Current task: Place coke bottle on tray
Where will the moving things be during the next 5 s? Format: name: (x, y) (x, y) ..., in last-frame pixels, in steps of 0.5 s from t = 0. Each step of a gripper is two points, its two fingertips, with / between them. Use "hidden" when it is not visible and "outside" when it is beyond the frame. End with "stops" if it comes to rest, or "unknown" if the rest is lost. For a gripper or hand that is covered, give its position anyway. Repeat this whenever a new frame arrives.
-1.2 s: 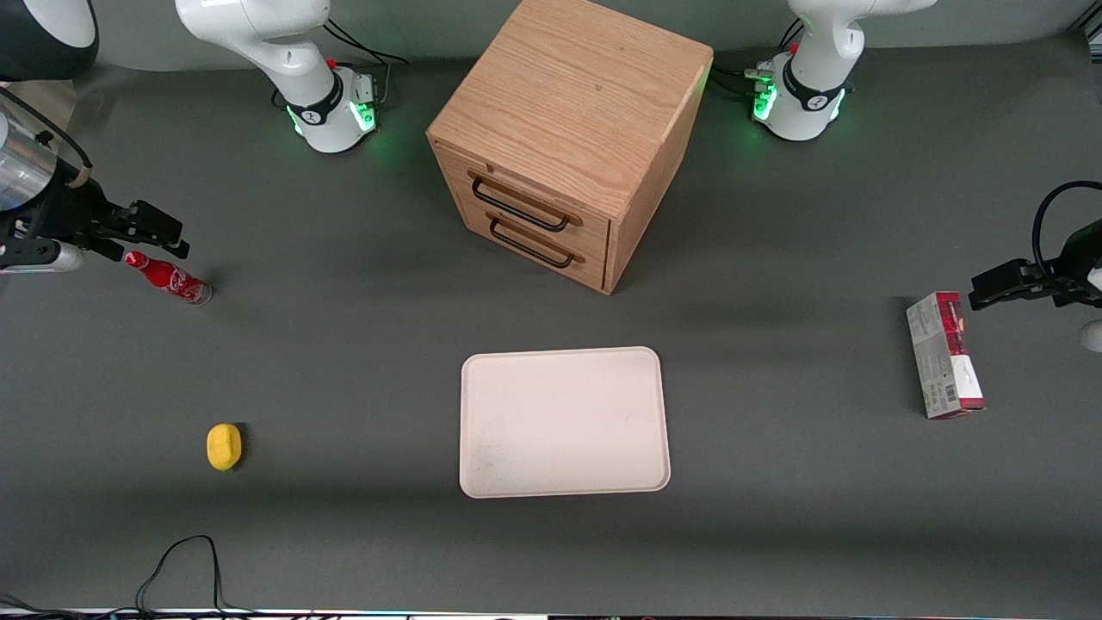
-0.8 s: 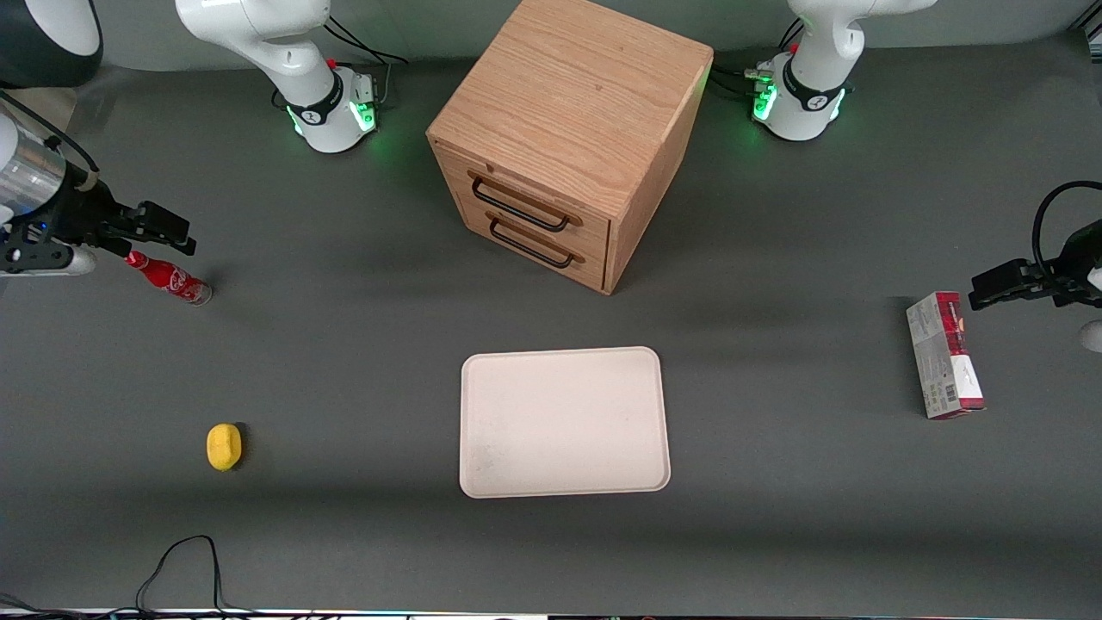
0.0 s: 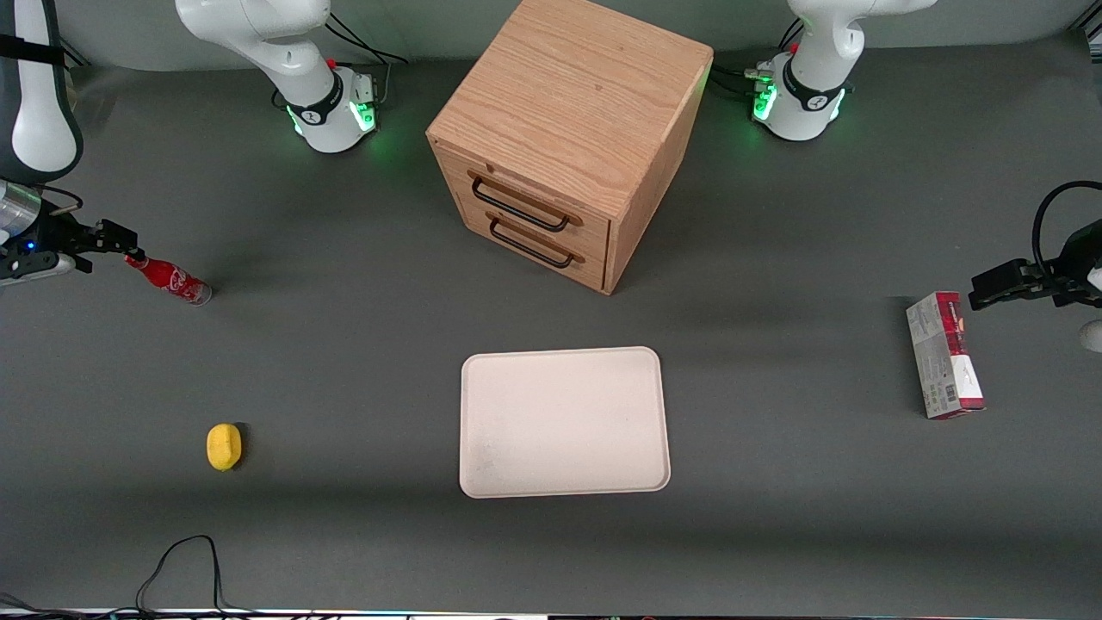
red coke bottle: (170, 279) (170, 279) (171, 279) (174, 282) (189, 289) (271, 295) (408, 325) (477, 389) (486, 438) stops
gripper: (95, 269)/(142, 258) (119, 262)/(163, 252) (138, 263)/(160, 258) (150, 268)/(165, 264) (134, 271)/(152, 267) (227, 281)/(247, 277) (389, 292)/(410, 289) (457, 373)/(476, 371) (461, 419)/(480, 415) (455, 421)/(491, 413) (417, 390)/(473, 379)

